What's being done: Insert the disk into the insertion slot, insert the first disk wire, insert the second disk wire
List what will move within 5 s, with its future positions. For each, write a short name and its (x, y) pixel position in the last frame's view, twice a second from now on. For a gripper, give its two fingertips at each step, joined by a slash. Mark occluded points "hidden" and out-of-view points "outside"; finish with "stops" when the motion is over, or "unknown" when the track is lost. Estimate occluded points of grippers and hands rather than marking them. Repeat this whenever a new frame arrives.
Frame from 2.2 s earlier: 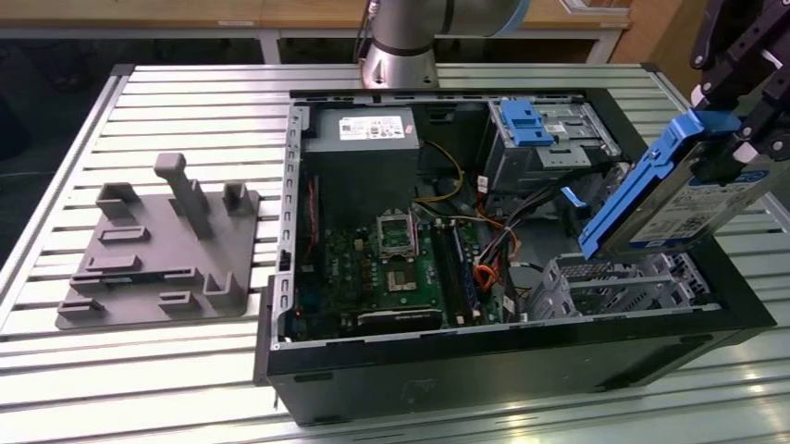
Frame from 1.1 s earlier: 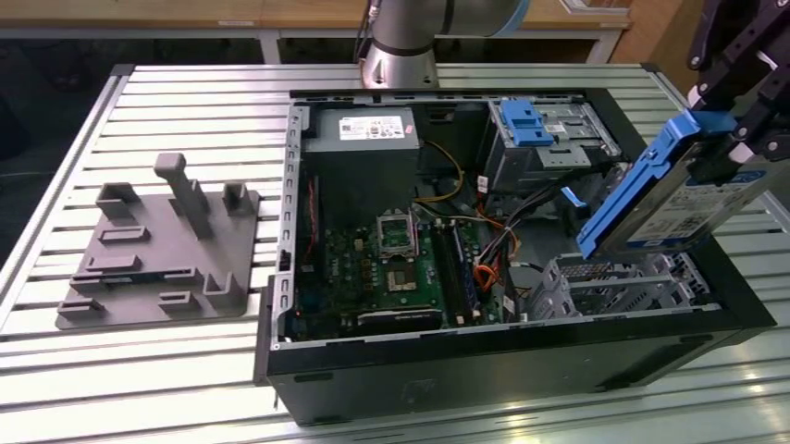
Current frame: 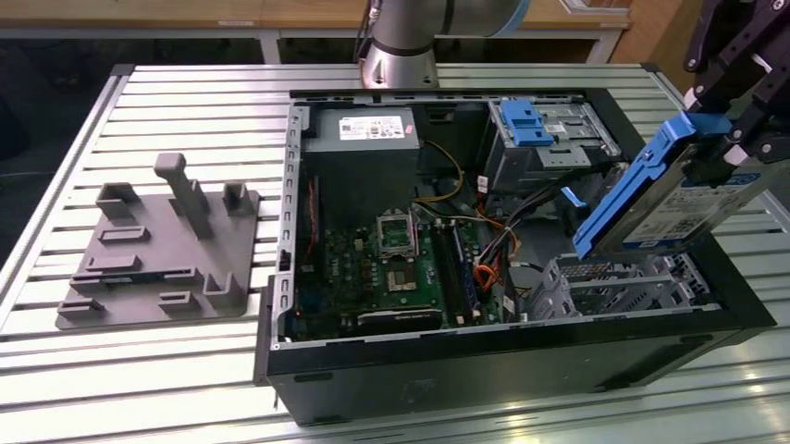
hard disk in blue caddy: (681, 192) (680, 193) (679, 194) (677, 196) (675, 198) (673, 199) (672, 200) (670, 201) stops
gripper: (678, 143)/(698, 171) (677, 144)/(697, 173) (676, 146)/(696, 174) (674, 149)/(693, 177) (671, 151)/(691, 180) (670, 154)/(689, 182) (668, 154)/(688, 182) (666, 156)/(686, 184) (665, 157)/(684, 185) (662, 157)/(681, 185) (659, 159)/(677, 187)

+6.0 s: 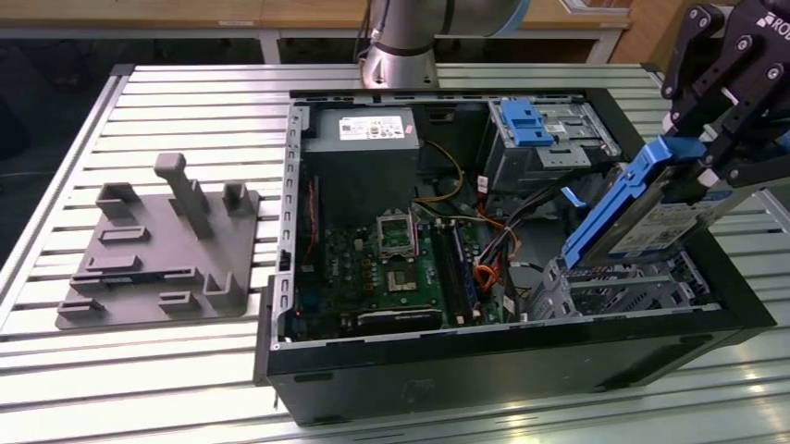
hard disk in blue caddy: (663, 207) (663, 207) (662, 208) (661, 210) (660, 211) (658, 214) (657, 216) (655, 218) (653, 221) (652, 223) (649, 227)
gripper: (658, 163)/(677, 190) (658, 164)/(676, 191) (657, 165)/(675, 192) (656, 167)/(674, 194) (655, 169)/(672, 196) (655, 171)/(672, 198) (653, 173)/(671, 201) (651, 176)/(668, 204) (649, 179)/(666, 207) (646, 183)/(663, 210) (643, 187)/(660, 214)

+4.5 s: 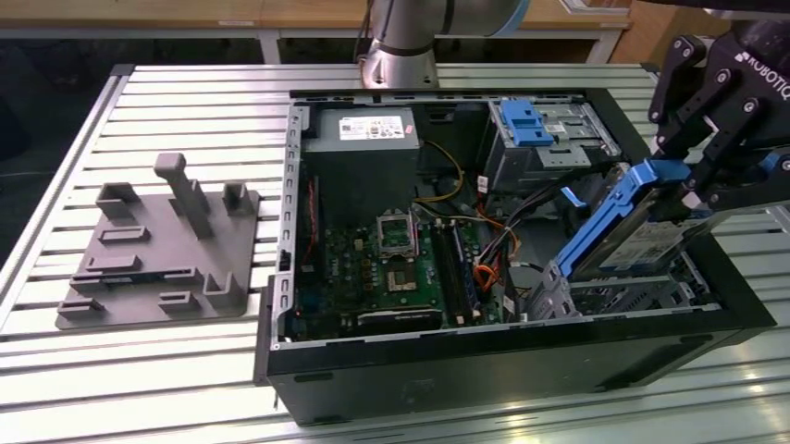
hard disk in blue caddy: (652, 223) (649, 227) (647, 231) (645, 233) (642, 237) (605, 282) (587, 304) (583, 311) stops
gripper: (646, 183)/(663, 210) (643, 187)/(660, 214) (639, 192)/(655, 220) (634, 199)/(650, 226) (630, 205)/(645, 232) (625, 204)/(645, 240) (623, 199)/(649, 244) (623, 199)/(648, 245) (623, 199)/(648, 245) (623, 199)/(648, 245) (618, 193)/(643, 237)

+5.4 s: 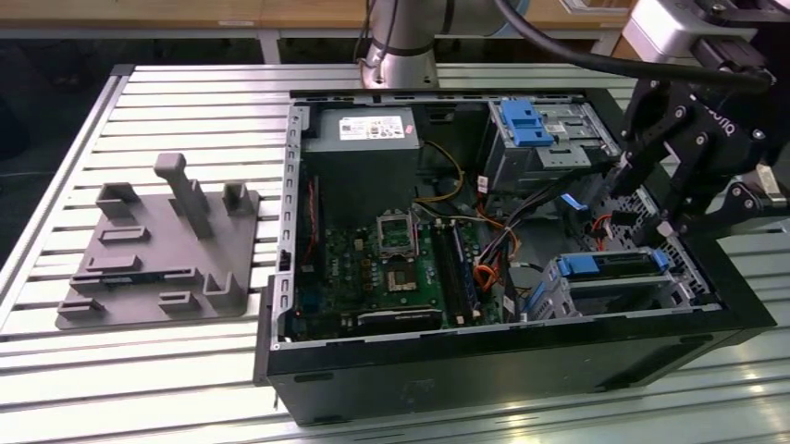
gripper: (619, 194)/(643, 237) (622, 196)/(646, 240) (623, 191)/(647, 233) (618, 179)/(640, 218) (611, 166)/(632, 202) (613, 167)/(633, 203) (617, 167)/(637, 203) (620, 172)/(641, 206) (626, 181)/(650, 214) stops

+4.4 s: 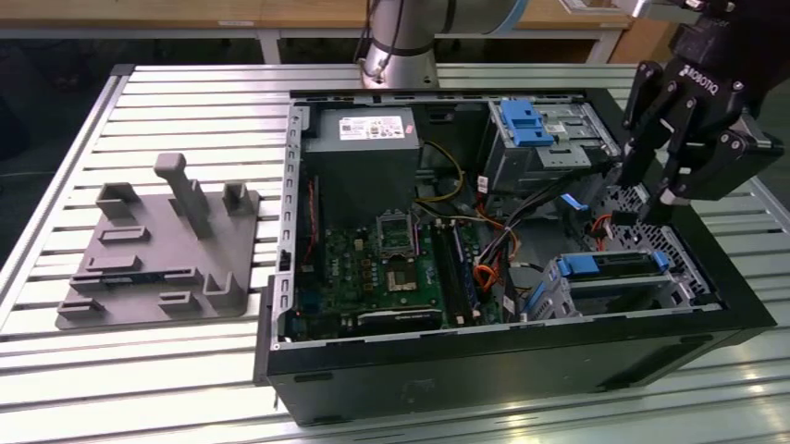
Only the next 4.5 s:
gripper: (626, 184)/(649, 217) (627, 187)/(649, 219) (627, 188)/(649, 220) (626, 190)/(647, 220) (622, 192)/(643, 222) (624, 197)/(646, 226) (628, 201)/(650, 228) (630, 206)/(646, 225) (629, 206)/(647, 225) (619, 194)/(635, 211)

